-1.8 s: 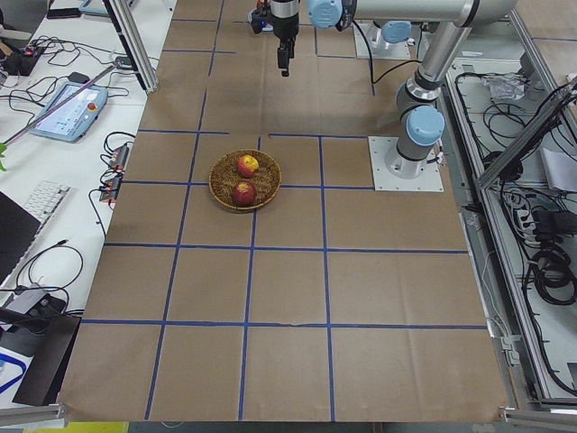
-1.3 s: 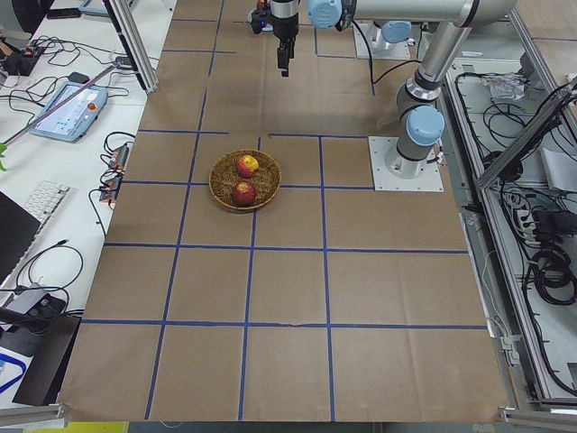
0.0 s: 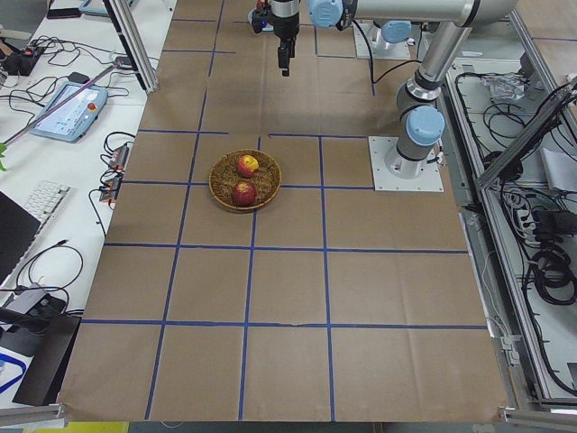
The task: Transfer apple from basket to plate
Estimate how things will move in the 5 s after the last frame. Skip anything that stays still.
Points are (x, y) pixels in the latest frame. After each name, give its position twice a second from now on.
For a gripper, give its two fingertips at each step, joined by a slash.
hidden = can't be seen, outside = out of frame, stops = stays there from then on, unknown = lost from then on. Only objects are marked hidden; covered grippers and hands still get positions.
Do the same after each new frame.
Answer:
red-yellow apple: (247, 166) (247, 166) (247, 166) (247, 166) (247, 166) (247, 166) (247, 166) (250, 155) (255, 123) (260, 90) (260, 84)
robot's left gripper: (286, 76)/(292, 59) (286, 74)/(291, 57) (281, 78)/(286, 61) (254, 108)/(262, 91) (236, 147)/(247, 129) (237, 174)/(248, 156) (244, 178)/(253, 160) (245, 171)/(251, 160) (249, 125)/(253, 115) (261, 94)/(263, 86) (260, 90)/(262, 82)

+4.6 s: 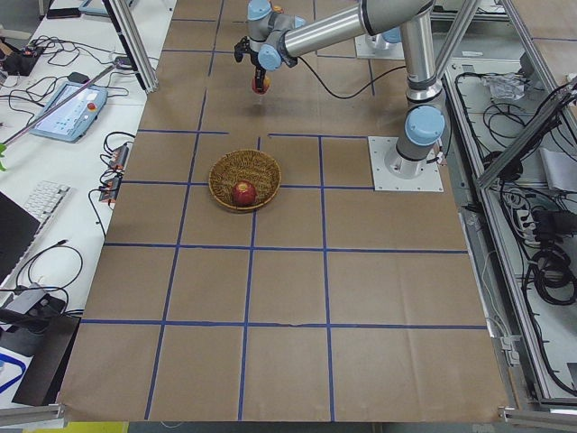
robot's left gripper: (261, 92)/(263, 84) (260, 90)/(262, 82) (260, 91)/(263, 83) (259, 83)/(263, 71) (267, 52)/(271, 38) (279, 41)/(283, 26) (288, 43)/(291, 27) (284, 51)/(287, 34) (286, 56)/(290, 39) stops
robot's right gripper: outside outside outside outside outside outside (260, 8)/outside (251, 41)/(255, 28) (250, 69)/(254, 56) (254, 83)/(257, 70) (256, 90)/(259, 77)

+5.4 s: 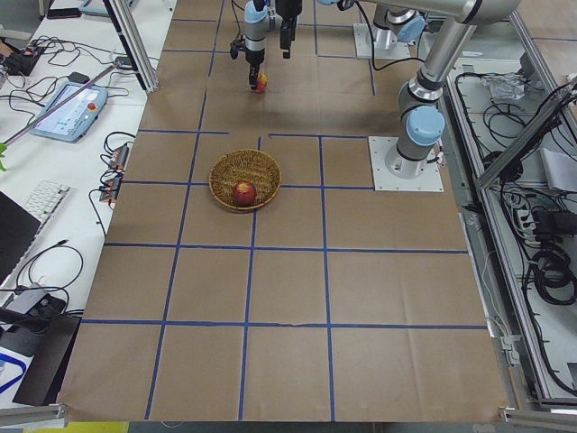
red-yellow apple: (259, 82) (257, 53) (255, 24) (253, 1) hidden hidden hidden hidden hidden hidden hidden
robot's right gripper: (256, 88)/(258, 79) (252, 78)/(254, 71) (250, 35)/(251, 28) outside outside (265, 1)/outside (265, 4)/outside (265, 5)/outside outside outside outside

